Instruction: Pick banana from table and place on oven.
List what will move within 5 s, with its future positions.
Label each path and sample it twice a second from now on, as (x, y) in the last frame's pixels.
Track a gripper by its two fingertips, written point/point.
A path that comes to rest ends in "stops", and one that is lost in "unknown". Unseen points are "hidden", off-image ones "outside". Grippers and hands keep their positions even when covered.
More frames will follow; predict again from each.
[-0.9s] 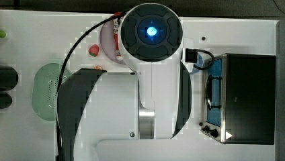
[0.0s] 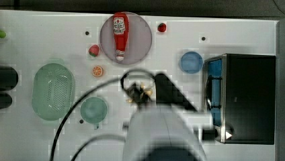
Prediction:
peeled yellow toy banana: (140, 95) (140, 95) (140, 95) (140, 95) hidden hidden hidden (177, 78) (224, 89) hidden hidden
gripper: (163, 119)/(141, 93) (153, 104)/(138, 87) (151, 108)/(139, 94) (148, 103)/(135, 89) (142, 98)/(135, 91) (141, 100)/(136, 95) (148, 95)/(142, 89) (172, 85)/(164, 75) (239, 94)/(233, 85) (260, 112)/(252, 103) (267, 105)/(248, 88)

